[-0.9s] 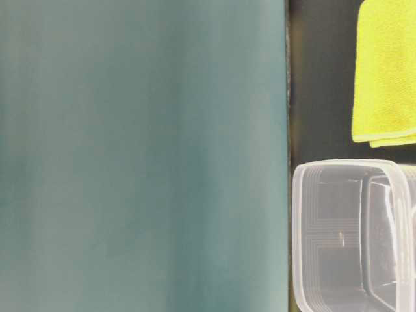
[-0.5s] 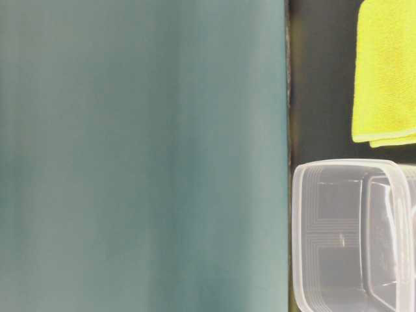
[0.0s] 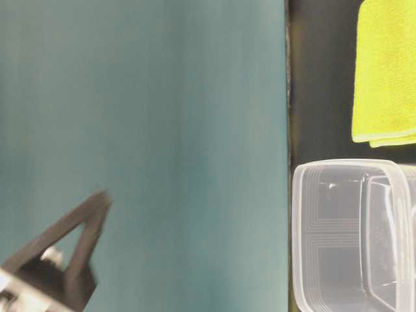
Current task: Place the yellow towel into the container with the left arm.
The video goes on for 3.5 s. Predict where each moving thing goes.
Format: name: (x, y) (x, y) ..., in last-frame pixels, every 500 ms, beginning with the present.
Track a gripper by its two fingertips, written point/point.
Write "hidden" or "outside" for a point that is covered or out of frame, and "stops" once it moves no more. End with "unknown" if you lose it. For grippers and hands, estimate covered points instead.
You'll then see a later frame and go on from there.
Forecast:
yellow towel: (389, 72) (389, 72) (389, 72) (383, 70) (355, 63) (275, 109) (209, 203) (231, 237)
black gripper: (103, 190)/(109, 198) (204, 108)/(207, 116) (335, 37)/(335, 45) (405, 27)/(405, 35) (348, 24)/(348, 32) (256, 86)/(256, 92) (194, 196)/(194, 203) (214, 231)/(214, 239)

